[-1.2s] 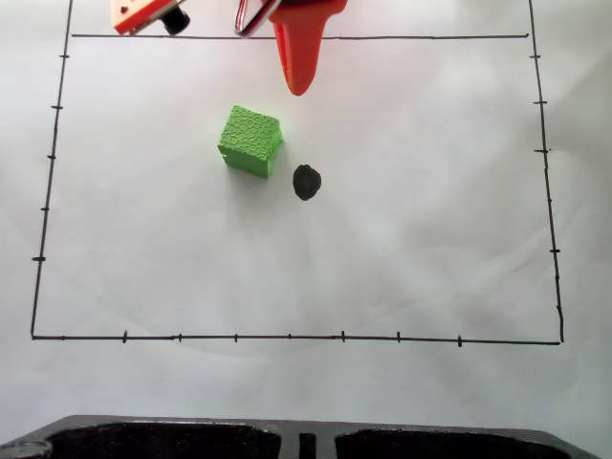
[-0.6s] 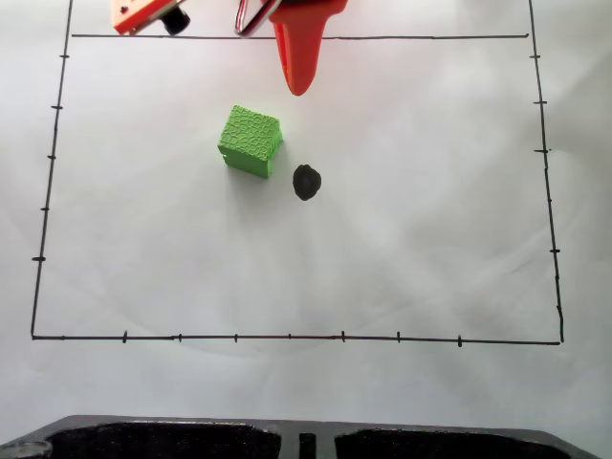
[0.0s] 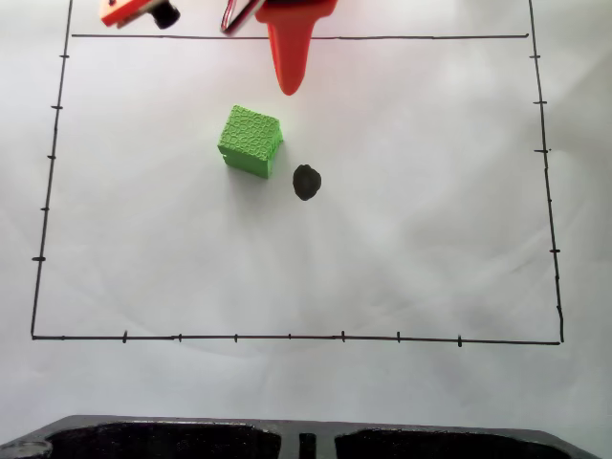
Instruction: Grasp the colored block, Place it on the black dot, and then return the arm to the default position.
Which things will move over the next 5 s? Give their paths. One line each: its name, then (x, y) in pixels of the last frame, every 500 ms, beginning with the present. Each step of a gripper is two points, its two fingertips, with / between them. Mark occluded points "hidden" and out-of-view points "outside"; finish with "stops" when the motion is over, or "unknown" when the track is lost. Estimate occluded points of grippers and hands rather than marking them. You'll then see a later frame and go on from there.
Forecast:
green textured block: (251, 142) (251, 142) (251, 142) (251, 142) (251, 142) (251, 142) (249, 146) (281, 167) (306, 176) stops
orange robot gripper: (290, 94)/(288, 92) (267, 96)/(271, 87) (245, 98)/(254, 83) (208, 166)/(256, 83) (225, 195)/(256, 109) (236, 188)/(258, 124) (241, 175)/(256, 129) (275, 193)/(285, 147) (307, 204)/(307, 159) (319, 223)/(311, 146) (350, 191)/(317, 94)

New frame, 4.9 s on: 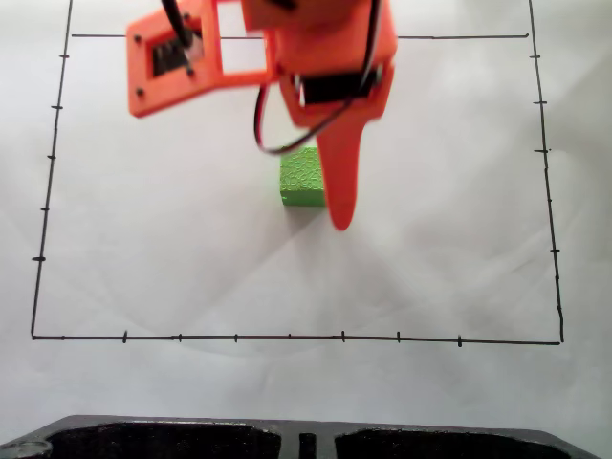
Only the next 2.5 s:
orange robot gripper: (341, 229)/(318, 120) (338, 102)/(305, 47) (289, 49)/(288, 47) (292, 75)/(290, 73) (293, 81)/(291, 79) (295, 81)/(293, 79)

